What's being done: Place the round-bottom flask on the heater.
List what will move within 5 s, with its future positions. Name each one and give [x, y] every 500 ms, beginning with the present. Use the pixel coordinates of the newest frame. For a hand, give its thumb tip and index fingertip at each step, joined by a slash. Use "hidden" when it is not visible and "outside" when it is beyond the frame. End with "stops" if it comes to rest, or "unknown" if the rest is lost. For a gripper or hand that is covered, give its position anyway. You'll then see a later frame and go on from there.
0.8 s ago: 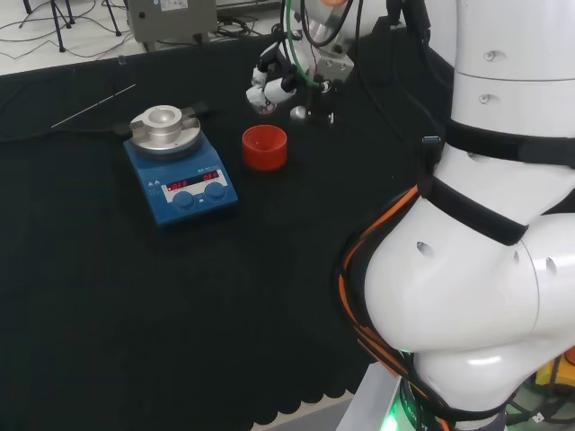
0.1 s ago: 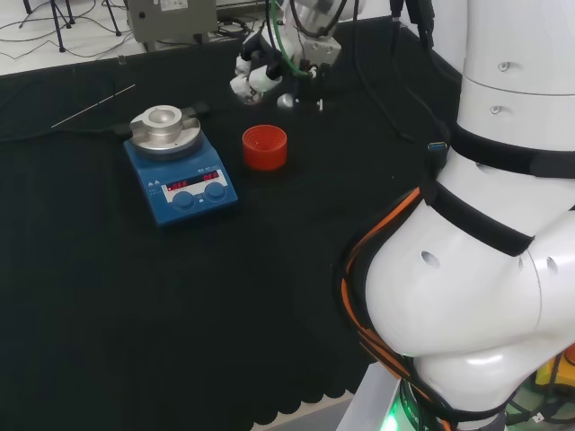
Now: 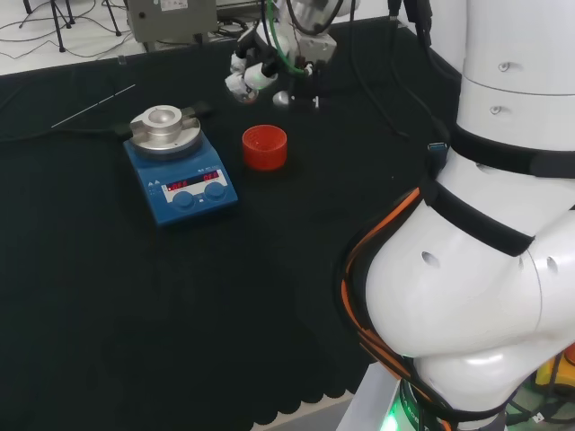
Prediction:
clear round-bottom flask: [244, 89] [216, 80] [191, 75] [185, 79] [176, 84] [154, 95] [152, 101] [157, 105] [161, 109] stops
white and black robot hand: [234, 85]/[238, 72] [204, 75]/[208, 62] [181, 70]/[185, 57] [175, 73]/[179, 60] [165, 78]/[169, 64] [144, 89]/[147, 74] [140, 95]/[144, 81] [145, 100]/[149, 85] [152, 104]/[156, 89] [155, 105]/[158, 91] [146, 94]/[156, 63]

